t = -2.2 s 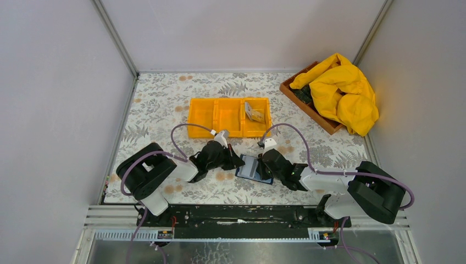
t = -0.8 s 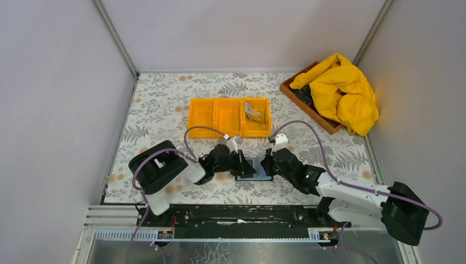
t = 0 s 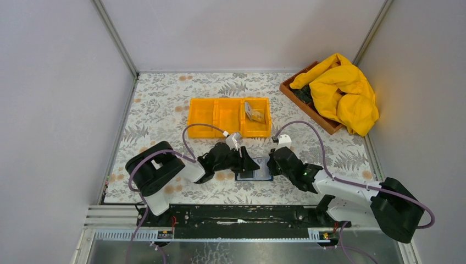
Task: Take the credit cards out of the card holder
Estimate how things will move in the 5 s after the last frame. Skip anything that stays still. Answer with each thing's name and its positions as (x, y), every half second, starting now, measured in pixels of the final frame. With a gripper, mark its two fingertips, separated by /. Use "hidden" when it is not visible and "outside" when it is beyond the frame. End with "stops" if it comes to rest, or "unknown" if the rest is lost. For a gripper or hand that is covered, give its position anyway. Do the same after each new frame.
white credit card: (258, 168) (258, 168) (257, 168) (257, 168) (249, 166) (243, 162) (241, 159) (246, 159) (250, 161) (250, 164) (249, 172)
robot's left gripper: (254, 167)/(260, 166) (252, 167)/(257, 167) (253, 169)/(254, 169) (252, 169)/(252, 169) (246, 166)/(246, 166) (238, 163)/(238, 163) (236, 158)/(236, 158) (242, 160)/(242, 160) (244, 162)/(244, 162) stops
robot's right gripper: (268, 163)/(268, 163) (265, 166)/(265, 166) (264, 166)/(264, 166) (264, 166)/(264, 166) (263, 166)/(263, 166) (263, 166)/(263, 166) (264, 165)/(264, 165) (252, 166)/(259, 160) (251, 167)/(256, 162) (252, 167)/(252, 166) (251, 177)/(251, 177)

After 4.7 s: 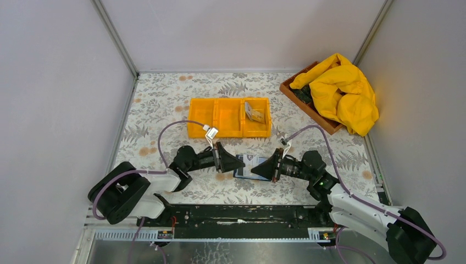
white credit card: (250, 166) (249, 179) (249, 180) (248, 179) (248, 179) (249, 176) (252, 157) (257, 122) (258, 109) (254, 110) (255, 112)
robot's left gripper: (245, 162)/(246, 163) (245, 165)/(245, 168) (247, 169)/(247, 172) (250, 173)/(250, 174) (249, 172)/(249, 173) (248, 172)/(248, 172) (249, 151)/(249, 151) (252, 116)/(252, 116) (255, 104)/(255, 104) (250, 105)/(250, 105) (248, 107)/(248, 107)
robot's right gripper: (251, 170)/(251, 170) (251, 183)/(251, 183) (252, 184)/(252, 184) (251, 182)/(251, 182) (251, 182)/(251, 182) (251, 181)/(251, 181) (256, 167)/(264, 161) (272, 161)/(284, 159) stops

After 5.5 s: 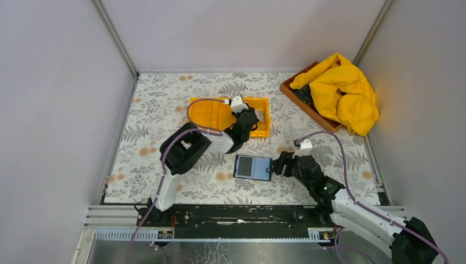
robot's left gripper: (249, 107)/(250, 107) (248, 109)/(252, 107) (250, 118)/(254, 116) (253, 120)/(256, 118) (252, 122)/(255, 120) (253, 121)/(256, 119) (253, 120)/(257, 118) (253, 120)/(256, 118) (251, 120)/(254, 118) stops

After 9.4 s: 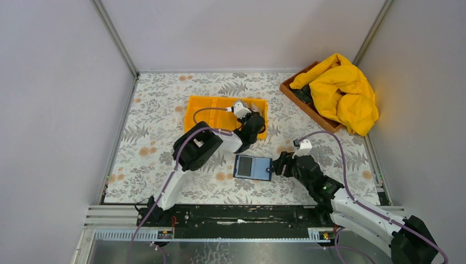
robot's left gripper: (254, 111)/(254, 111) (256, 112)/(256, 112) (252, 112)/(252, 112) (249, 109)/(249, 109) (249, 110)/(249, 110) (247, 111)/(247, 111) (246, 111)/(247, 111) (244, 110)/(245, 110) (242, 116)/(243, 116) (239, 117)/(244, 115) (229, 130)/(243, 128)
robot's right gripper: (273, 162)/(285, 160) (273, 162)/(285, 160) (272, 161)/(284, 160) (272, 162)/(284, 160) (272, 162)/(284, 160) (272, 162)/(284, 160) (272, 162)/(284, 160) (272, 162)/(284, 161) (272, 162)/(284, 161) (272, 160)/(284, 159) (266, 165)/(266, 165)

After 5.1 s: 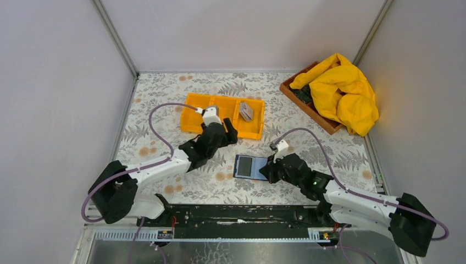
robot's left gripper: (224, 134)/(237, 132) (228, 144)/(243, 142) (234, 148)/(247, 149) (244, 151)/(247, 151) (244, 159)/(244, 159) (242, 164)/(242, 164) stops
robot's right gripper: (260, 169)/(260, 169) (260, 178)/(260, 178) (267, 170)/(267, 170) (265, 170)/(265, 170) (253, 160)/(257, 158) (253, 161)/(260, 158) (252, 159)/(259, 157) (253, 163)/(259, 161) (251, 164)/(257, 163) stops

